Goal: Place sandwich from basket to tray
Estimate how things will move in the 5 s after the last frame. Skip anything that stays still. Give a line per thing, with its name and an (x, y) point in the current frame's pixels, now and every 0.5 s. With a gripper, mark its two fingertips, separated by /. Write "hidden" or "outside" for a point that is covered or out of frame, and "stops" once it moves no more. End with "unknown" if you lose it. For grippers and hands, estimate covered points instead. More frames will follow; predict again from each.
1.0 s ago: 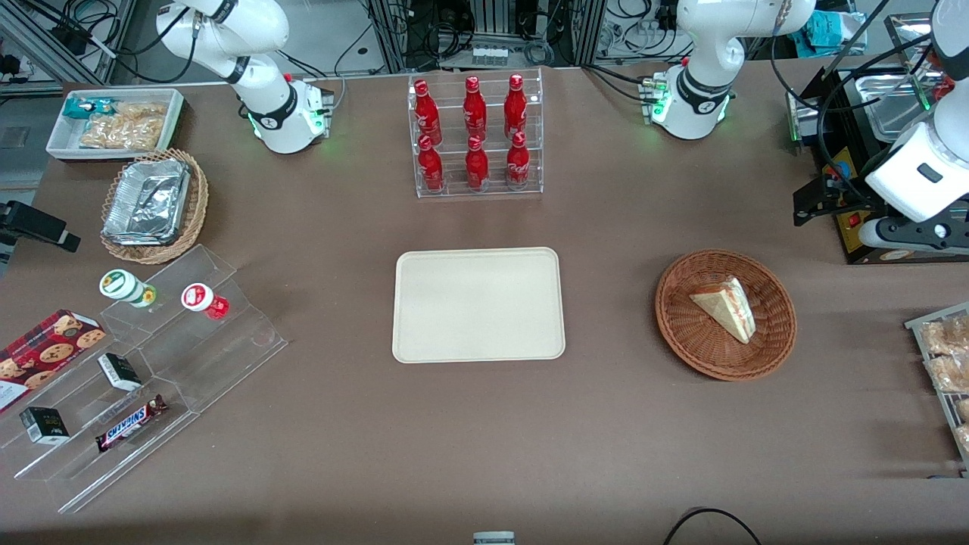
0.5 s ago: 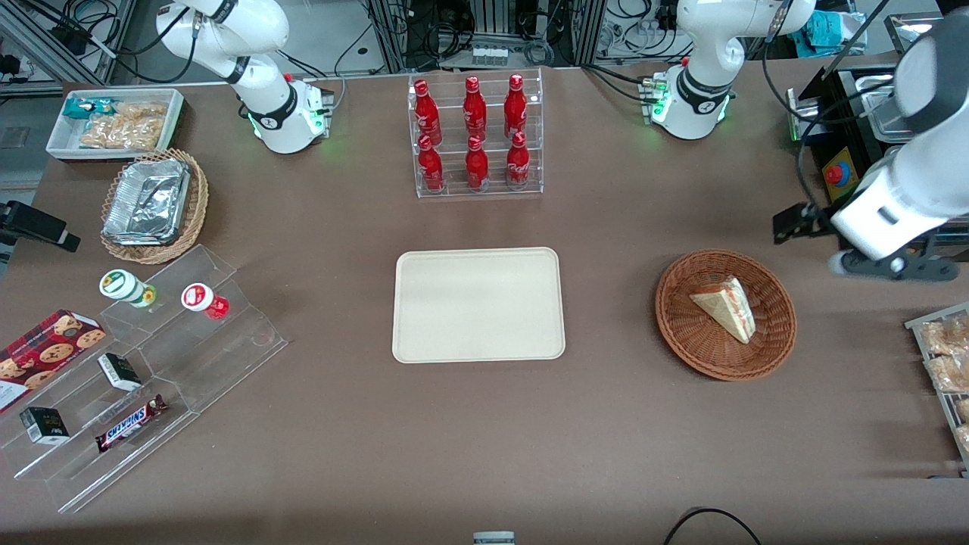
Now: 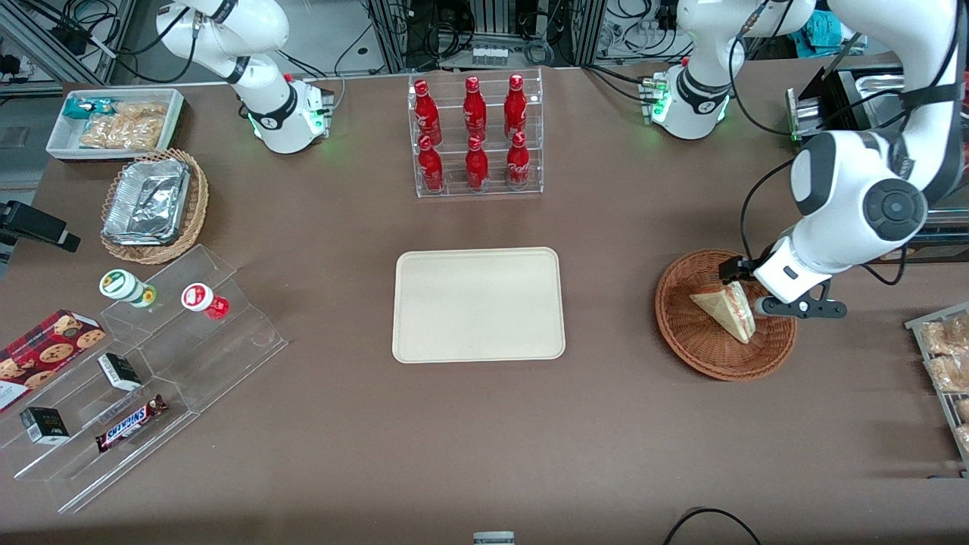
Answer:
triangular sandwich: (727, 307) (727, 307) (727, 307) (727, 307) (684, 307) (560, 323) (504, 310) (479, 301) stops
gripper: (728, 280)/(775, 282) (733, 294)/(766, 271) (725, 312)/(744, 280) (720, 303)/(730, 287) (687, 293)/(693, 289) (564, 304)/(570, 303) (486, 287)/(492, 286) (479, 283)/(485, 283) (466, 285)/(497, 280) (538, 293)/(583, 280) (651, 274)/(701, 267)

